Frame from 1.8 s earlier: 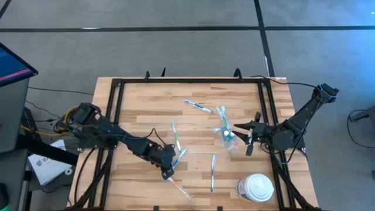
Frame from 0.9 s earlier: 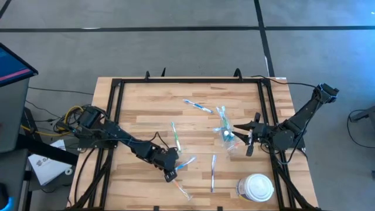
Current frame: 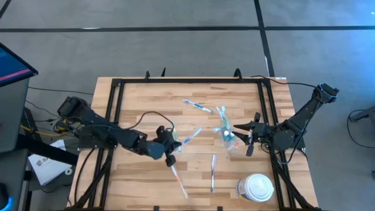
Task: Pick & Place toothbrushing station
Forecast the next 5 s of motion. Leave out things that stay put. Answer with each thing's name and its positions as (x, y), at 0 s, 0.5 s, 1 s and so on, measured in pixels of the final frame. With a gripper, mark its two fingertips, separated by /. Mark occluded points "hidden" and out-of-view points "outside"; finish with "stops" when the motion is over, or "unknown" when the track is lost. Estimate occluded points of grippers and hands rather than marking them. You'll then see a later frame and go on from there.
blue wrapped toothbrush: (189, 139) (197, 136) (206, 135) (209, 134) (210, 134) (210, 133) (211, 132) (215, 133) (224, 136) (230, 137) (231, 138)
robot's left gripper: (181, 143)/(181, 144) (190, 138)/(190, 139) (201, 140)/(201, 140) (203, 139)/(203, 139) (203, 139)/(203, 139) (203, 138)/(203, 138) (203, 138)/(203, 138) (201, 137)/(201, 139) (201, 139)/(201, 140) stops
robot's right gripper: (232, 132)/(234, 126) (230, 133)/(232, 128) (222, 134)/(223, 129) (214, 136)/(214, 131) (209, 136)/(209, 129) (211, 133)/(211, 130) (211, 132)/(211, 132) (214, 134)/(214, 134) (226, 135)/(226, 135) (233, 136)/(233, 136) (236, 136)/(236, 136)

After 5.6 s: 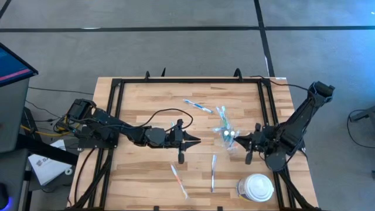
blue wrapped toothbrush: (233, 139) (231, 140) (230, 142) (229, 143) (228, 144) (227, 143) (226, 143) stops
robot's left gripper: (201, 140)/(201, 142) (201, 140)/(201, 142) (201, 140)/(201, 141) (201, 140)/(201, 141) (201, 140)/(201, 141) (200, 140)/(201, 141) (200, 140)/(201, 141) (200, 135)/(200, 137) (189, 136)/(189, 137) (179, 136)/(180, 137) (170, 130)/(173, 133)
robot's right gripper: (234, 138)/(234, 138) (233, 138)/(233, 138) (231, 140)/(231, 140) (230, 141)/(230, 141) (229, 144)/(230, 142) (231, 147)/(232, 142) (231, 146)/(232, 140) (233, 143)/(234, 137) (234, 141)/(235, 135) (233, 140)/(233, 134) (231, 139)/(232, 134)

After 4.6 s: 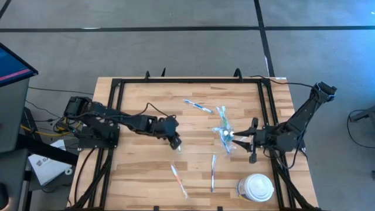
green wrapped toothbrush: (176, 137) (176, 137) (176, 137) (176, 136) (176, 135) (181, 134) (190, 134) (197, 138) (202, 137) (207, 137) (208, 138)
robot's left gripper: (178, 134)/(179, 135) (170, 129)/(174, 132) (170, 127)/(174, 129) (171, 127)/(175, 130) (174, 125)/(174, 125) (182, 125)/(182, 125) (188, 130)/(188, 130) (197, 135)/(197, 135) (206, 137)/(206, 137) stops
robot's right gripper: (232, 140)/(233, 135) (231, 139)/(232, 134) (231, 139)/(232, 134) (231, 139)/(232, 134) (231, 139)/(232, 134) (231, 139)/(232, 133) (226, 135)/(227, 130) (217, 136)/(218, 131) (212, 139)/(212, 134) (204, 140)/(205, 134) (205, 139)/(205, 138)

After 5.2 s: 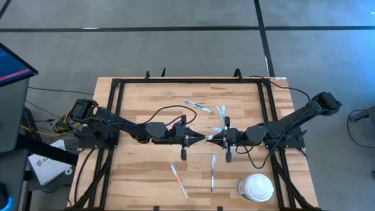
green wrapped toothbrush: (208, 139) (223, 141) (234, 142) (235, 140) (234, 139) (233, 139) (231, 139) stops
robot's left gripper: (205, 136)/(205, 137) (197, 137)/(197, 139) (194, 142)/(194, 144) (194, 142)/(194, 144) (194, 142)/(194, 144) (194, 142)/(194, 144) (194, 142)/(194, 144) (194, 143)/(194, 145) (194, 142)/(194, 145) (193, 144)/(193, 146) (186, 161)/(185, 163)
robot's right gripper: (207, 139)/(207, 139) (222, 141)/(222, 140) (233, 142)/(233, 142) (236, 139)/(236, 139) (235, 138)/(235, 138) (234, 139)/(234, 139) (232, 139)/(232, 139) (231, 140)/(232, 138) stops

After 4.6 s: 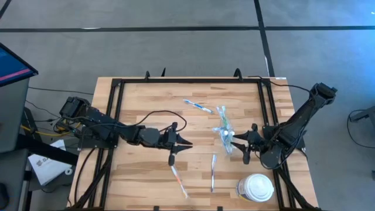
orange wrapped toothbrush: (179, 181) (179, 181) (179, 181) (179, 181) (179, 181) (179, 181) (180, 180) (185, 175) (190, 171) (200, 161) (210, 152)
robot's left gripper: (193, 145)/(193, 147) (184, 163)/(183, 165) (180, 172)/(179, 174) (181, 179)/(180, 182) (179, 179)/(176, 183) (178, 176)/(175, 182) (178, 173)/(174, 178) (177, 175)/(176, 176) (184, 168)/(184, 169) (198, 161)/(198, 163) (205, 150)/(205, 152)

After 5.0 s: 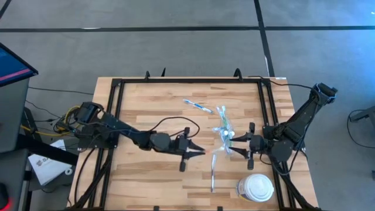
orange wrapped toothbrush: (210, 152) (212, 139) (212, 133) (212, 133) (212, 133) (213, 133) (221, 127) (230, 116) (233, 113) (232, 115) (231, 117)
robot's left gripper: (205, 150)/(205, 152) (208, 140)/(208, 142) (209, 135)/(209, 137) stops
robot's right gripper: (229, 147)/(230, 141) (223, 142)/(224, 135) (218, 136)/(218, 129) (213, 135)/(213, 128) (214, 134)/(214, 133) (215, 132)/(215, 132) (222, 125)/(222, 125) (230, 116)/(230, 115) (233, 111)/(233, 111) (232, 114)/(233, 114) (231, 116)/(231, 116)

